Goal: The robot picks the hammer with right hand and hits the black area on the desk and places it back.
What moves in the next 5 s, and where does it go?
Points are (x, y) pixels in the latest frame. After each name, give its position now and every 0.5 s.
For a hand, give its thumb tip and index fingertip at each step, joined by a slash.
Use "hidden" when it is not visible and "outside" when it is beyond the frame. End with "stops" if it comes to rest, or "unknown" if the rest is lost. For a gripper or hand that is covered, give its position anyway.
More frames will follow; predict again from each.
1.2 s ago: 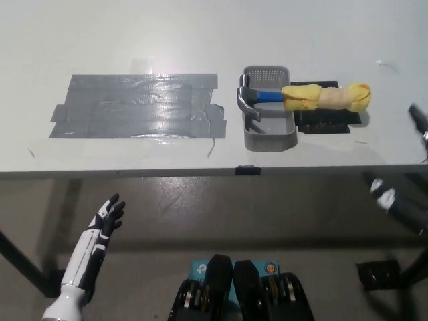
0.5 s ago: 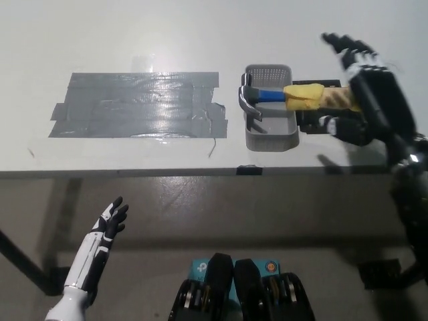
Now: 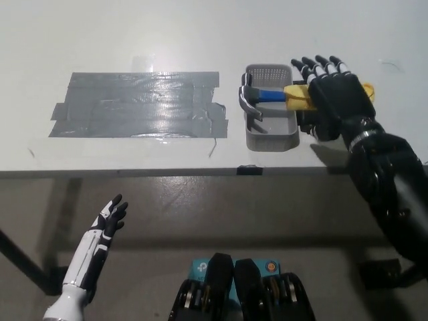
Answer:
claw hammer with yellow-wrapped blue handle: (306, 98) (306, 98) (306, 98) (309, 99) (320, 94) (332, 90) (344, 86) (374, 43) (384, 46) (382, 78) (397, 44)
left robot hand: (114, 216)/(120, 195) (114, 216)/(121, 195) (114, 216)/(121, 195) (113, 216)/(120, 195) (111, 215)/(118, 194) (108, 215)/(116, 194) (109, 216)/(117, 193) (110, 210)/(116, 186) (107, 207)/(113, 181) stops
right robot hand: (311, 130)/(292, 61) (316, 125)/(301, 60) (306, 130)/(293, 74) (306, 121)/(296, 82) (319, 113)/(315, 78) (331, 108)/(335, 74) (336, 107)/(349, 79) (365, 73)/(356, 56) (379, 78)/(369, 57) (379, 108)/(369, 89) (395, 73)/(382, 53)

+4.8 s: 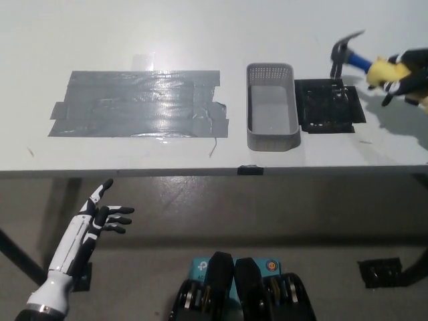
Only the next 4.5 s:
claw hammer with yellow-wrapped blue handle: (387, 74) (413, 1) (386, 109) (382, 109) (385, 58) (354, 96) stops
left robot hand: (105, 207)/(112, 180) (106, 205)/(112, 179) (106, 205)/(112, 178) (106, 203)/(112, 177) (106, 204)/(113, 178) (106, 204)/(113, 178) (105, 204)/(113, 178) (112, 191)/(115, 165) (117, 159)/(122, 132) (118, 188)/(122, 162)
right robot hand: (384, 104)/(370, 88) (411, 26)/(400, 1) (382, 144)/(371, 126) (382, 137)/(364, 123) (377, 85)/(377, 72) (366, 97)/(366, 60) (367, 44)/(406, 1) (352, 61)/(388, 0) (304, 147)/(330, 49) (300, 236)/(335, 155)

